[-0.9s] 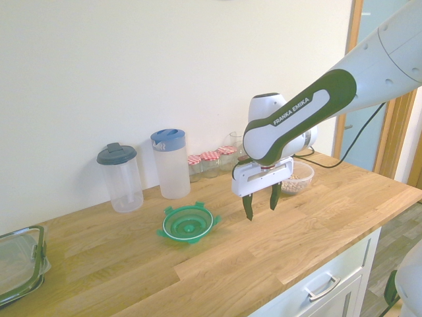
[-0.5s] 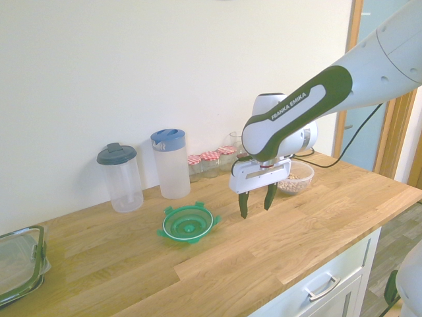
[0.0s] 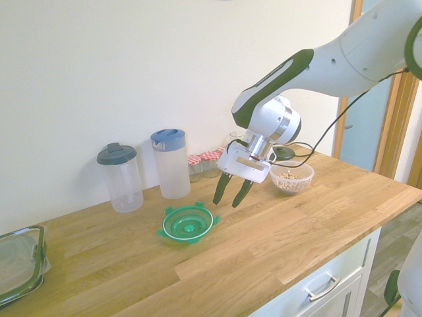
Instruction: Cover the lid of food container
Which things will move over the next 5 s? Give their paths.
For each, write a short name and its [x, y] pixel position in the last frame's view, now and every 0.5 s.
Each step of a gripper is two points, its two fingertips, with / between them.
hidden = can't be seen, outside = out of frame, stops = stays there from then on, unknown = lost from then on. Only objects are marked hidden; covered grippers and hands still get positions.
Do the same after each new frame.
green round lid: [189, 223] [189, 223] [189, 223] [189, 223] [188, 223] [187, 224] [186, 226] [200, 214] [231, 187] [262, 159] [283, 148]
robot gripper: [215, 204]/[234, 207] [207, 207]/[223, 213] [197, 210]/[213, 217] [188, 210]/[208, 217] [185, 213]/[206, 219] [188, 218]/[205, 221] [194, 223]/[203, 224] [210, 210]/[214, 210] [238, 179]/[241, 178] [266, 148]/[269, 146] [282, 139]/[285, 137]

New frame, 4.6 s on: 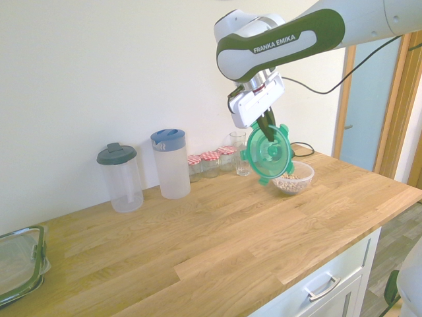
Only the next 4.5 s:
green round lid: [268, 153] [287, 147] [305, 141] [310, 142] [303, 149] [295, 154] [294, 157] [293, 161] [291, 165] [289, 170]
robot gripper: [271, 141]/[274, 139] [285, 139]/[287, 136] [300, 136]/[301, 133] [303, 139]/[303, 136] [296, 147]/[296, 143] [288, 152]/[288, 148] [285, 156]/[286, 149] [282, 162]/[286, 151] [279, 170]/[287, 154] [276, 178]/[288, 156]

